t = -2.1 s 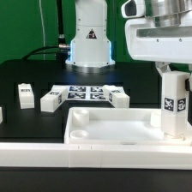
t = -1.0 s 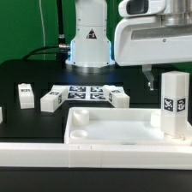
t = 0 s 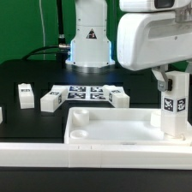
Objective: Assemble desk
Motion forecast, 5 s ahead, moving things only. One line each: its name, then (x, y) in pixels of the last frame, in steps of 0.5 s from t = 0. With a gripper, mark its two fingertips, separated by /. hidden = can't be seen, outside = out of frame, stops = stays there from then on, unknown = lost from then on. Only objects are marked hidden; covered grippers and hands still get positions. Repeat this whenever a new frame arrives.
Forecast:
gripper: (167, 89)/(186, 85) (169, 89)/(183, 85) (167, 88)/(186, 87) (169, 87)/(187, 89) (173, 86)/(187, 90) (162, 85)/outside (159, 87)/outside (162, 89)/outside (167, 90)/(190, 84) (173, 88)/(186, 86) (169, 88)/(187, 87)

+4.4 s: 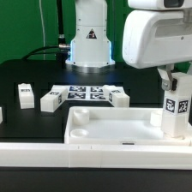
gripper: (173, 89)/(186, 86) (169, 88)/(187, 87) (168, 88)/(187, 89) (170, 87)/(186, 90) (160, 87)/outside (156, 89)/outside (164, 91)/outside (168, 93)/(186, 89) (171, 92)/(184, 90) (169, 92)/(187, 92) (169, 92)/(187, 93)

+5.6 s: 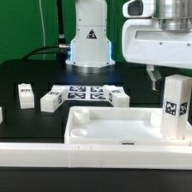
gripper: (165, 90)/outside (159, 92)/outside (160, 94)/outside (163, 95)/(190, 88) (171, 93)/(184, 90) (169, 92)/(186, 91) (167, 91)/(186, 92) (169, 90)/(186, 93) (156, 91)/outside (158, 94)/outside (160, 95)/(190, 88)

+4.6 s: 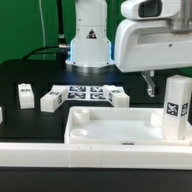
white desk leg: (177, 108) (177, 108) (176, 108) (172, 109) (169, 109) (155, 109) (155, 108) stops
white desk top panel: (126, 130) (126, 130) (125, 130) (124, 129) (121, 128) (113, 123) (112, 126) stops
gripper: (159, 95)/outside (161, 95)/(189, 87) (168, 93)/(181, 90) (164, 92)/(181, 91) (164, 91)/(182, 92) (150, 90)/(167, 94) (141, 89)/(173, 96) (143, 69)/(181, 72) (142, 70)/(181, 73) (141, 73)/(179, 74) (134, 72)/(170, 73)

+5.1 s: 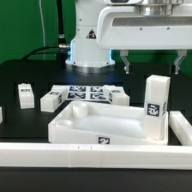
gripper: (134, 73)/(169, 73) (126, 82)/(156, 81) (125, 81)/(154, 80) (115, 84)/(142, 81) (110, 87)/(135, 84) (106, 88)/(131, 85) (107, 89)/(130, 85) (108, 91)/(132, 86) (108, 98)/(131, 94) (108, 101)/(131, 97) (113, 100)/(127, 98)

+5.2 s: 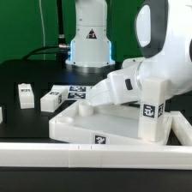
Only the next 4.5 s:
white desk leg: hidden (106, 69) (104, 66) (103, 64) (102, 63) (102, 62) (99, 71) (89, 74) (82, 75) (76, 77)
gripper: (115, 100)/(125, 98) (111, 89)/(122, 87) (100, 65)/(112, 62) (98, 58)/(110, 56) (93, 54)/(107, 53) (96, 54)/(110, 52) (92, 57)/(107, 56) (83, 53)/(99, 52) (68, 55)/(84, 55) (66, 55)/(83, 55)

